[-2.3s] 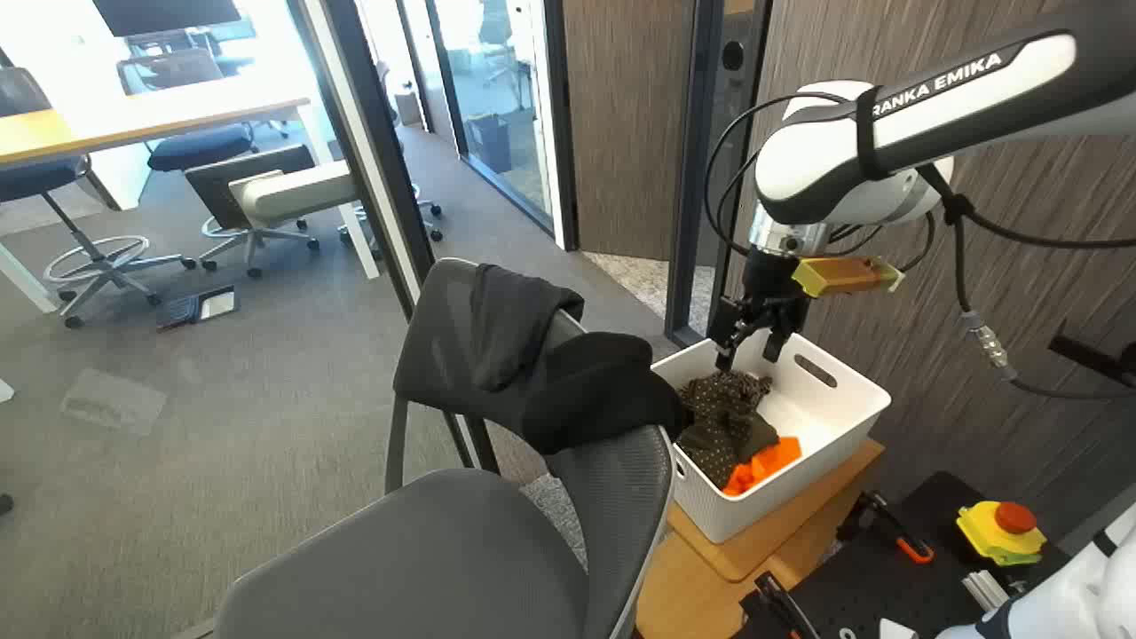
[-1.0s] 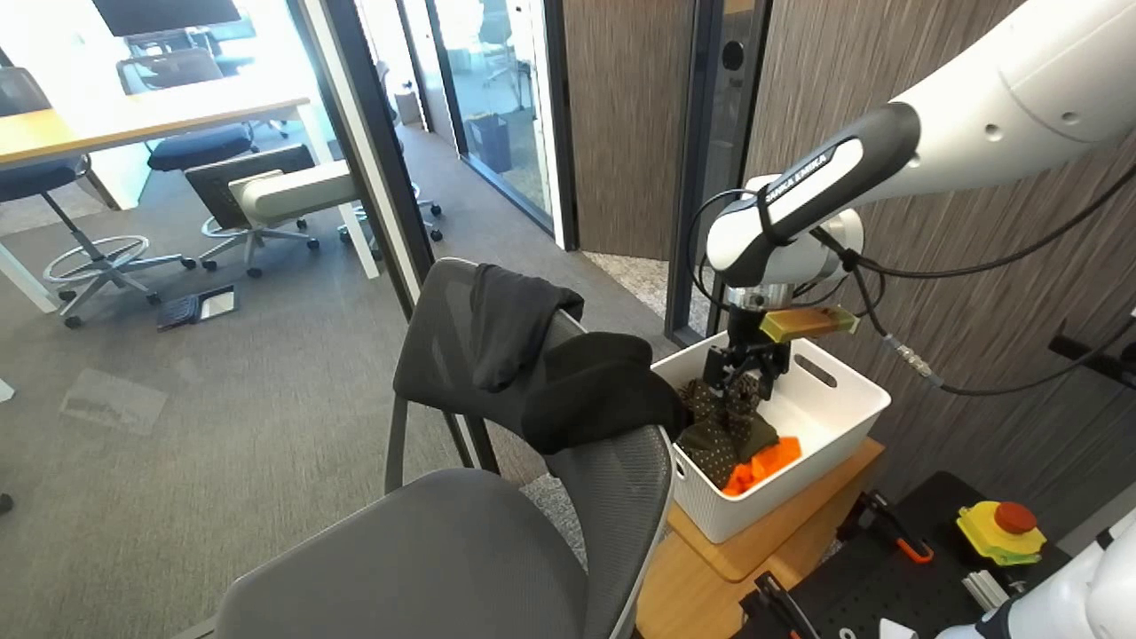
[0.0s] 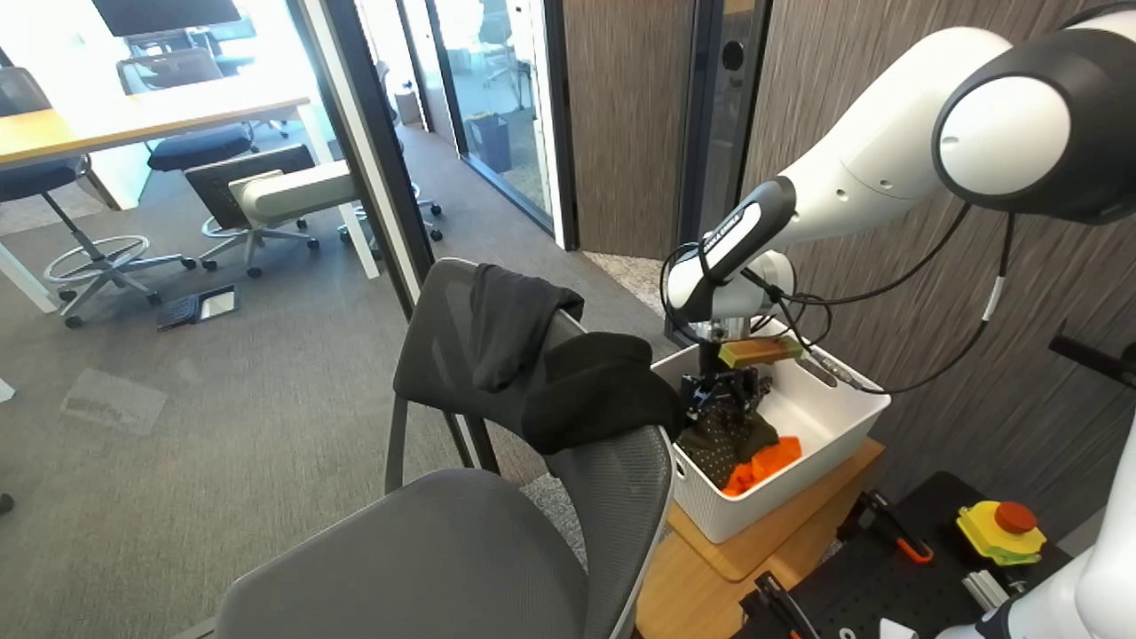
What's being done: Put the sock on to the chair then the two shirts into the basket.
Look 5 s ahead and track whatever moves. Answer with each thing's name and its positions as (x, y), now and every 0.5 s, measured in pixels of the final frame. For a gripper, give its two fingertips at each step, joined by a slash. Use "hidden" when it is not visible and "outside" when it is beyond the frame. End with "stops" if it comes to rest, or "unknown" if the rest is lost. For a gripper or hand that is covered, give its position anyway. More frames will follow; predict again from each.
olive polka-dot sock: (714, 442) (714, 444) (714, 445) (717, 434) (725, 405) (729, 345) (709, 285) (646, 244) (577, 205) (520, 192) (505, 225)
gripper: (737, 421)/(698, 430) (733, 430)/(706, 435) (722, 435)/(719, 435) (728, 412)/(724, 412) (734, 357)/(730, 357) (736, 284)/(733, 285) (711, 215)/(706, 216) (616, 165)/(611, 165) (545, 118)/(539, 116) (491, 71)/(485, 68) (483, 147)/(477, 144)

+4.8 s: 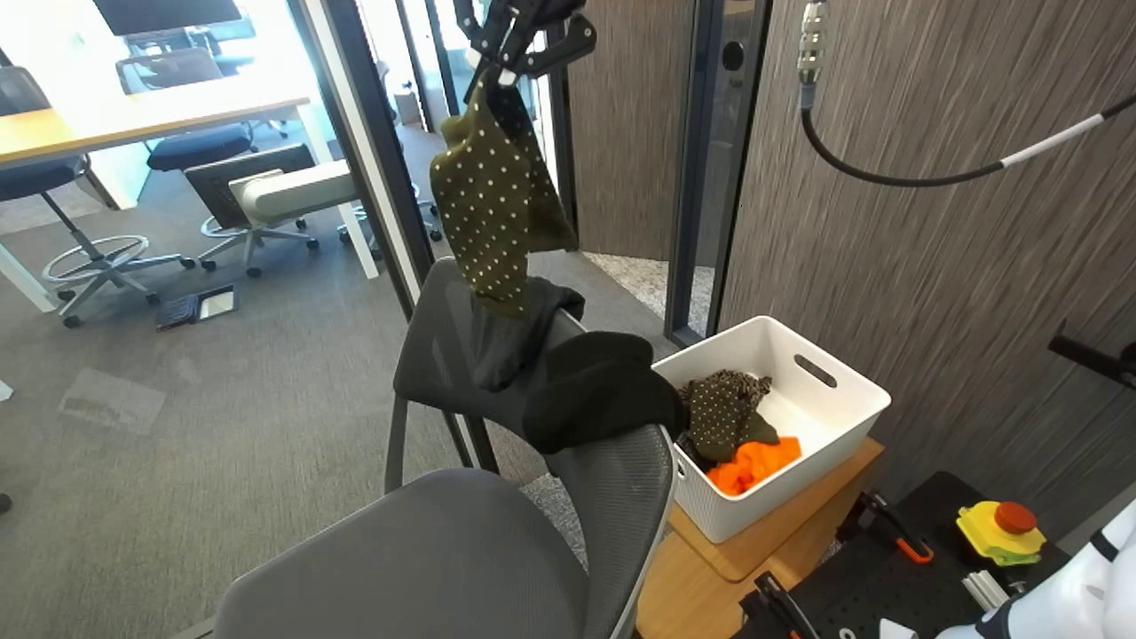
olive polka-dot sock: (495, 201) (520, 262) (543, 305) (555, 336) (549, 348) stops
gripper: (477, 112)/(471, 108) (510, 195)/(505, 192) (566, 247)/(561, 244) (591, 303)/(587, 301) (585, 321)/(579, 319) (636, 332)/(587, 321) (672, 273)/(582, 274) (601, 254)/(522, 269) (550, 281)/(485, 305) (543, 255)/(473, 269) (541, 259)/(471, 258)

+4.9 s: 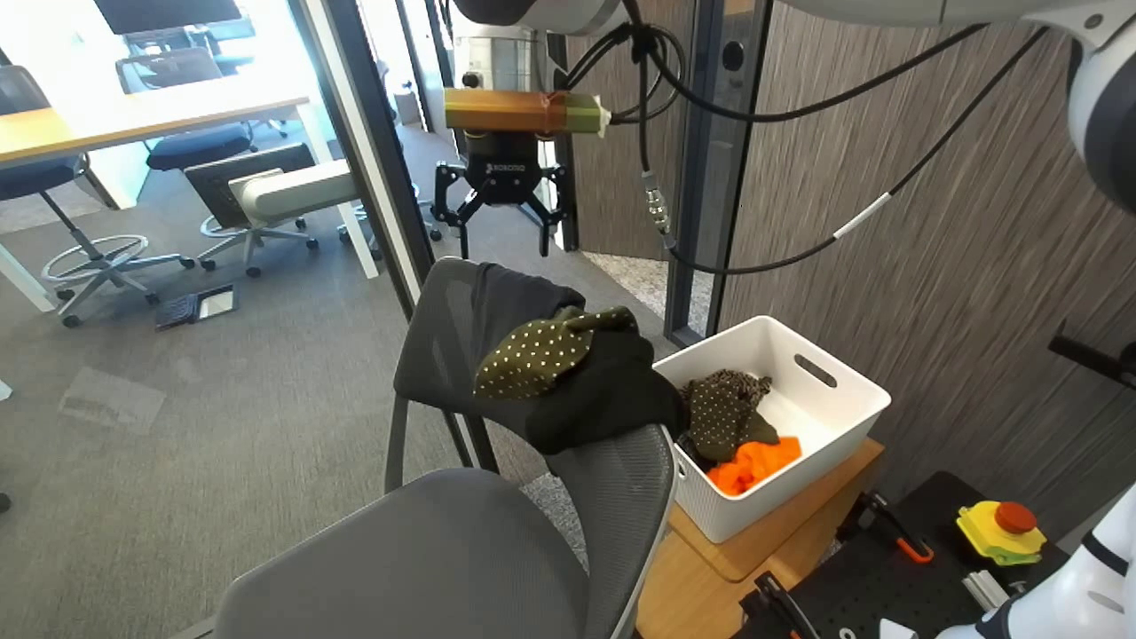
olive polka-dot sock: (550, 348) (550, 348) (550, 348) (550, 349) (554, 356) (559, 364) stops
dark grey shirt: (520, 323) (520, 323) (520, 323) (520, 324) (527, 327) (534, 331) (546, 326) (594, 269) (645, 225) (715, 265) (763, 321)
black shirt: (603, 392) (603, 392) (603, 392) (603, 395) (607, 405) (613, 416) stops
gripper: (540, 255)/(468, 258) (545, 258)/(484, 249) (573, 284)/(516, 279) (576, 318)/(513, 316) (581, 330)/(519, 325) (562, 344)/(537, 342) (554, 327)/(547, 326) (583, 230)/(575, 227) (666, 155)/(658, 150) (736, 203)/(729, 200) (777, 277)/(770, 274)

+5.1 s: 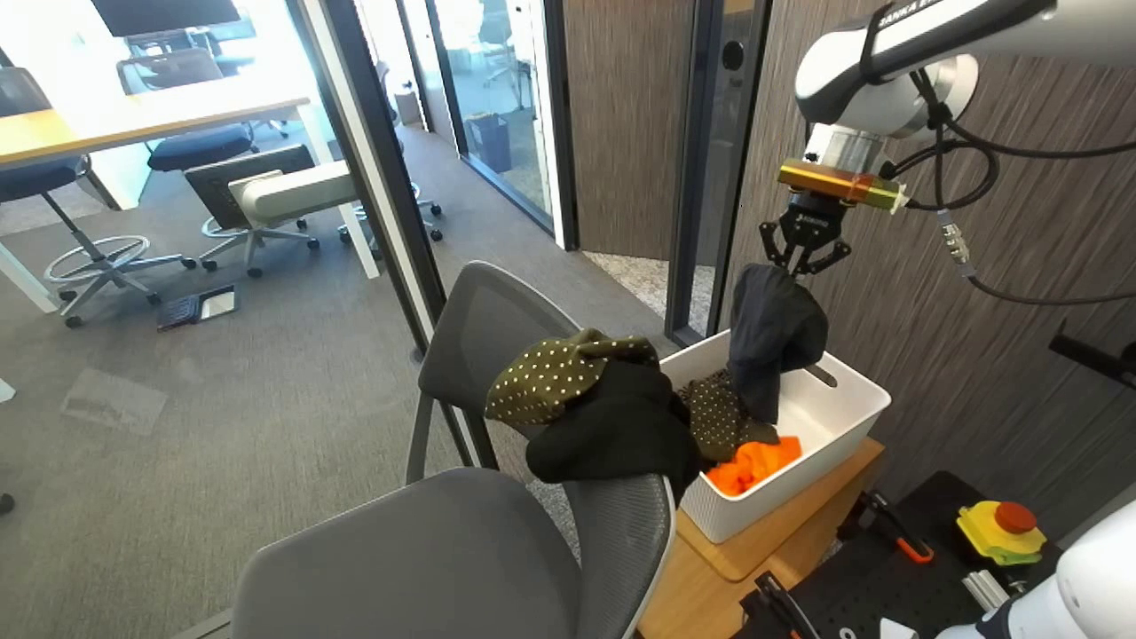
dark grey shirt: (774, 337) (770, 398) (767, 424) stops
gripper: (783, 291)/(777, 289) (790, 332)/(778, 329) (800, 343)/(755, 328) (812, 349)/(743, 325) (784, 426)/(704, 397) (744, 491)/(658, 452) (706, 501)/(628, 451) (680, 485)/(612, 432) (683, 499)/(612, 444) (679, 504)/(606, 447) (662, 509)/(603, 463)

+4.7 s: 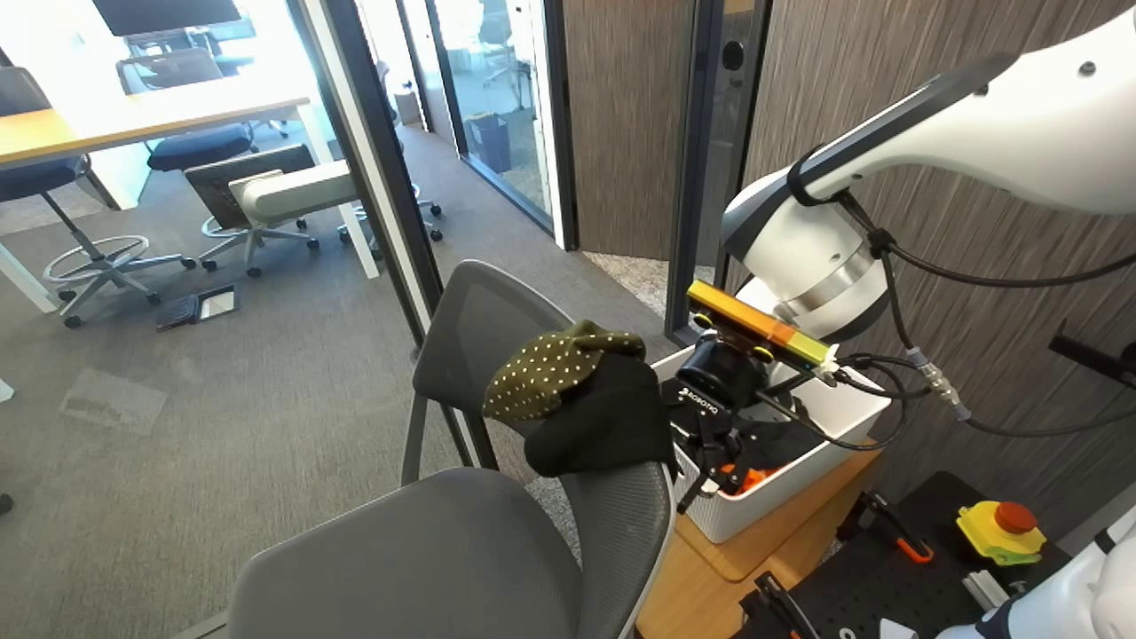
olive polka-dot sock: (554, 366) (560, 378) (566, 391) (564, 387) (552, 360) (546, 348) (543, 342) stops
black shirt: (605, 417) (608, 434) (610, 450) (620, 423) (654, 344) (680, 336) (702, 356) (722, 376) (718, 396) (716, 419) (721, 435)
gripper: (677, 508)/(603, 450) (651, 507)/(606, 471) (628, 489)/(623, 485) (663, 387)/(659, 383) (700, 267)/(697, 263) (733, 209)/(730, 205) (741, 247)/(739, 244) (727, 326)/(725, 323) (722, 354)/(715, 347) (787, 350)/(746, 332) (890, 322)/(821, 318)

